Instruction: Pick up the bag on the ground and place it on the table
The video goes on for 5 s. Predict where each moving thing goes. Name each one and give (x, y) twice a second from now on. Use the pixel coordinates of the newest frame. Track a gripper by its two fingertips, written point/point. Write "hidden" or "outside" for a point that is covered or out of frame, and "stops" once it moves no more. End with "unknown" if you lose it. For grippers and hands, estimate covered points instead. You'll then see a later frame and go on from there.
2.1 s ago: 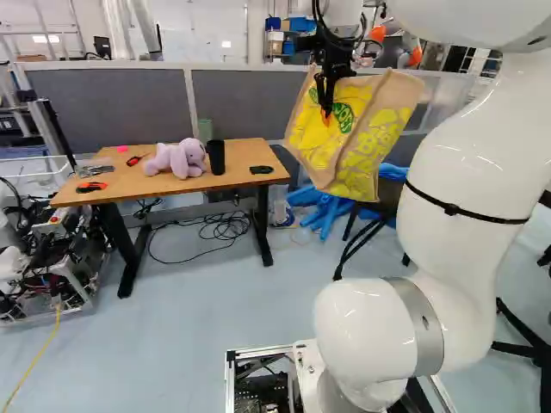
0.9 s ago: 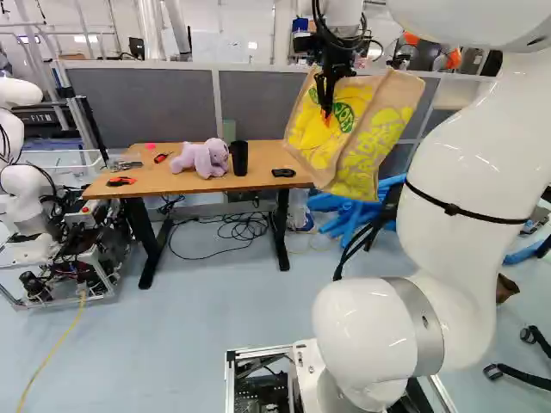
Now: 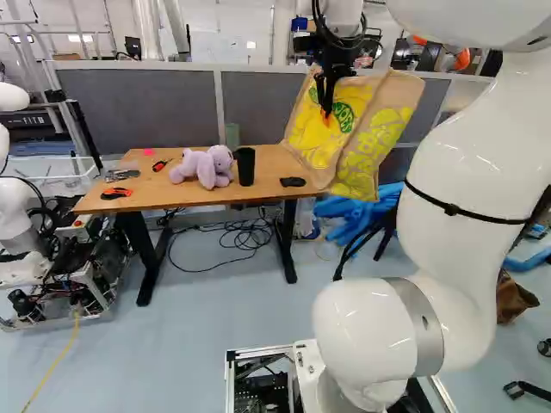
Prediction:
brown and yellow paper bag: (351, 131) (350, 131) (350, 131) (350, 130) (349, 130) (348, 131) (342, 133) (336, 139) (329, 147) (322, 152) (315, 158)
robot's right gripper: (328, 127)/(329, 126) (328, 127)/(329, 126) (328, 127)/(329, 126) (328, 127)/(329, 126) (328, 127)/(329, 126) (326, 126)/(328, 126) (322, 126)/(324, 126) (318, 135)/(320, 134) (315, 142)/(316, 141) (310, 147)/(311, 146) (305, 152)/(306, 152)

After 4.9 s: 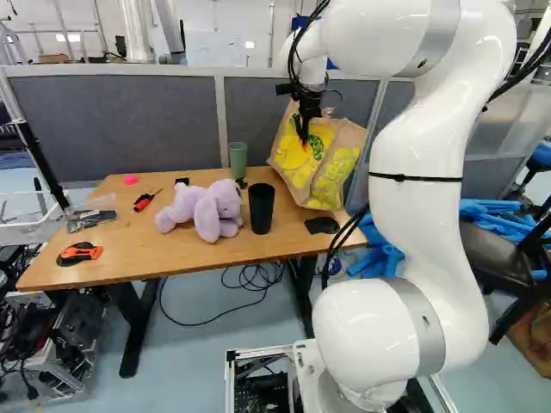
brown and yellow paper bag: (316, 157) (309, 162) (306, 163) stops
robot's right gripper: (305, 151)/(307, 151) (301, 158)/(302, 157) (298, 158)/(299, 157) (288, 158)/(310, 152) (285, 150)/(314, 143) (286, 141)/(315, 134) (287, 132)/(317, 125) (287, 122)/(318, 115) (288, 113)/(320, 105) (289, 105)/(321, 98) (289, 105)/(321, 98)

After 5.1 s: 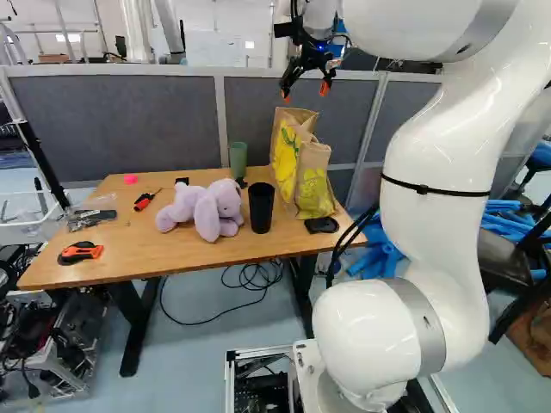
brown and yellow paper bag: (302, 164) (298, 160) (295, 155) (294, 150) (294, 145) (297, 140) (300, 135) stops

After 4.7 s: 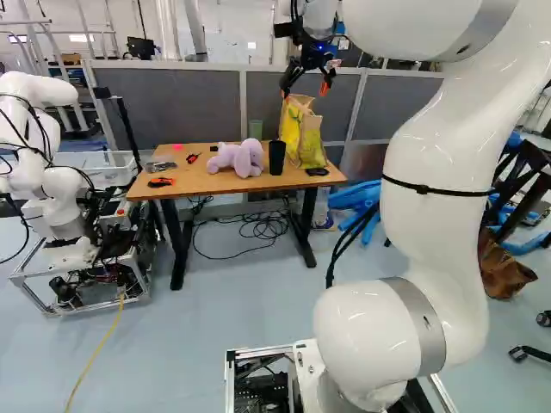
robot's right gripper: (289, 105)/(321, 98) (289, 105)/(321, 98) (288, 107)/(320, 100) (286, 112)/(318, 105) (284, 119)/(316, 113) (282, 130)/(313, 124) (280, 144)/(312, 139) (280, 158)/(314, 154) (282, 170)/(317, 167) (284, 179)/(320, 177) (285, 185)/(322, 183)

